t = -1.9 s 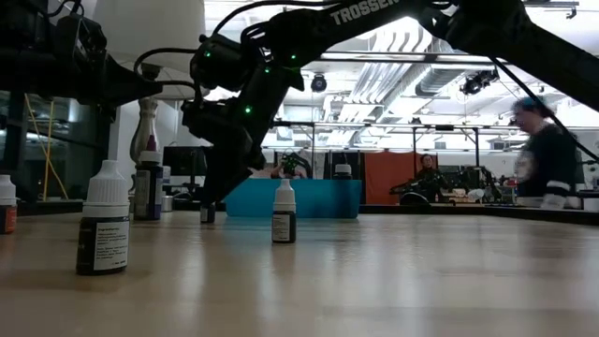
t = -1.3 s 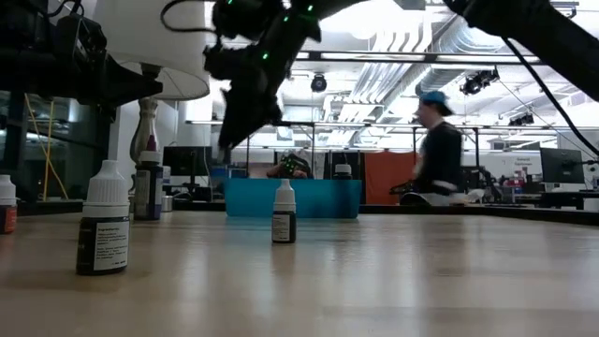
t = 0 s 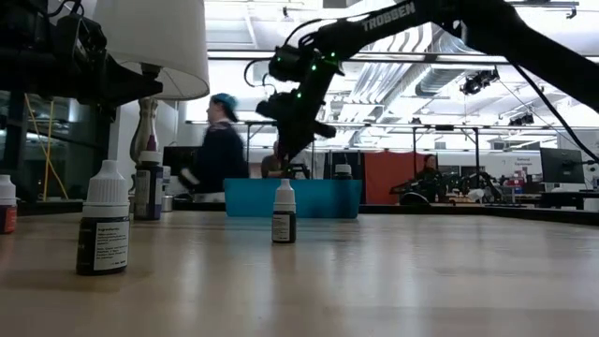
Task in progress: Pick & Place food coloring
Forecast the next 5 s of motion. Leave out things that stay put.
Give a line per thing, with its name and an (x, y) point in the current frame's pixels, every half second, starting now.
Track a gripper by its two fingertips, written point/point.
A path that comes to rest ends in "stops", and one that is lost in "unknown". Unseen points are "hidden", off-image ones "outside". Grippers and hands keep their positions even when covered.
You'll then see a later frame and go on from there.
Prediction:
robot's right gripper: (281, 159)/(285, 160) (284, 185)/(290, 186) (289, 194)/(295, 194) (287, 203)/(293, 203) (286, 202)/(292, 203) (283, 202)/(294, 203) (288, 181)/(299, 184) (287, 153)/(296, 157) (285, 103)/(292, 111) (316, 84)/(312, 93) (296, 100)/(293, 110)

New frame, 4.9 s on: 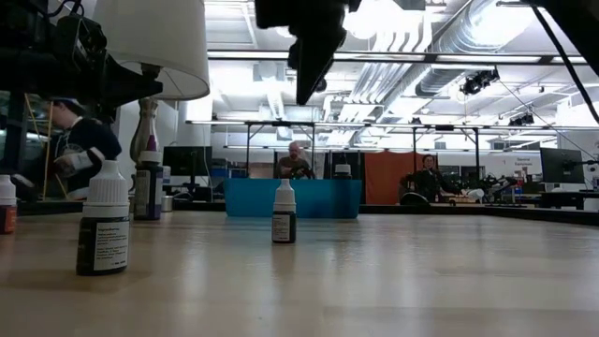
small white-capped food coloring bottle: hidden hidden hidden hidden hidden hidden hidden hidden (146, 119) (214, 120) (274, 125)
robot's right gripper: (307, 92)/(304, 102) (223, 133)/(225, 139) (178, 130)/(173, 136) (122, 173)/(121, 174) (114, 189)/(117, 188) (110, 197)/(114, 196) (111, 197)/(112, 196) (105, 174)/(107, 175) (157, 95)/(159, 98) (229, 77)/(231, 80) (272, 118)/(275, 120)

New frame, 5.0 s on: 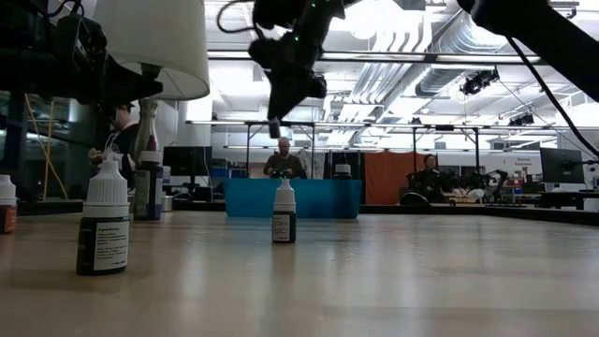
small white-capped food coloring bottle: (274, 125) (288, 152) (286, 171) hidden hidden hidden hidden hidden hidden hidden hidden
robot's right gripper: (272, 118)/(275, 120) (285, 146)/(288, 146) (284, 169)/(287, 169) (288, 178)/(292, 179) (289, 196)/(293, 196) (290, 197)/(295, 197) (285, 197)/(296, 197) (284, 150)/(295, 153) (303, 88)/(309, 94) (365, 56)/(361, 66) (427, 84)/(416, 97)

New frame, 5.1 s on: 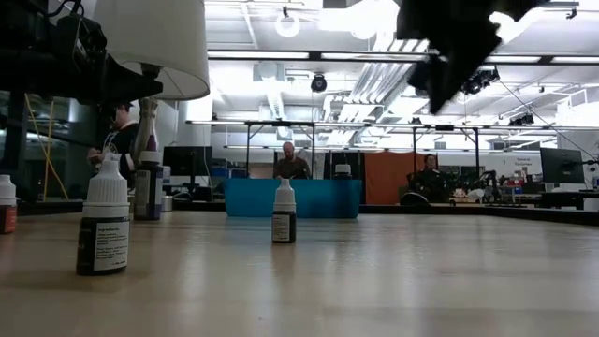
robot's right gripper: (445, 100)/(433, 112) (493, 161)/(468, 169) (478, 140)/(450, 149) (427, 124)/(402, 131) (366, 134)/(346, 140) (330, 144)/(313, 147) (308, 173)/(293, 173) (300, 194)/(288, 193) (296, 198)/(285, 196) (291, 207)/(282, 205) (289, 206)/(282, 205)

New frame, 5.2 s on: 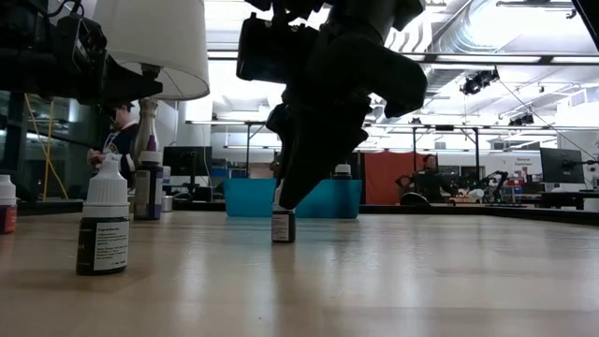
small white-capped food coloring bottle: (284, 213) (282, 212) (264, 160) (255, 87) (262, 76) (272, 104) (281, 137) (291, 170) hidden hidden hidden
robot's right gripper: (288, 206)/(282, 205) (287, 206)/(283, 205) (269, 161)/(266, 162) (260, 72)/(257, 77) (266, 60)/(263, 63) (276, 94)/(274, 96) (277, 119)/(277, 120) (289, 162)/(292, 163) (304, 180)/(307, 181) (305, 188)/(308, 189) (301, 189)/(305, 189)

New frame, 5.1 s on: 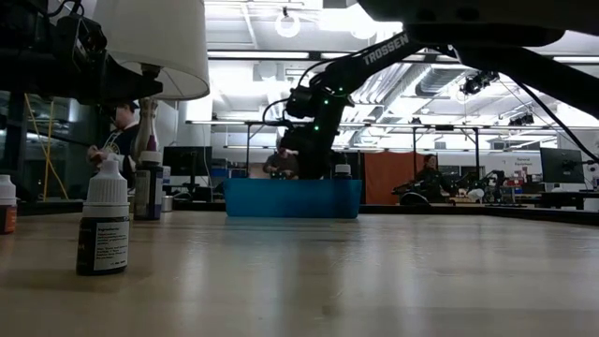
robot's right gripper: (301, 189)/(305, 189) (301, 189)/(305, 189) (298, 169)/(302, 170) (285, 126)/(289, 130) (261, 56)/(258, 68) outside/(228, 7) outside/(225, 0) (212, 68)/(196, 99) (126, 161)/(120, 178) (108, 191)/(113, 194) (109, 213)/(113, 212)

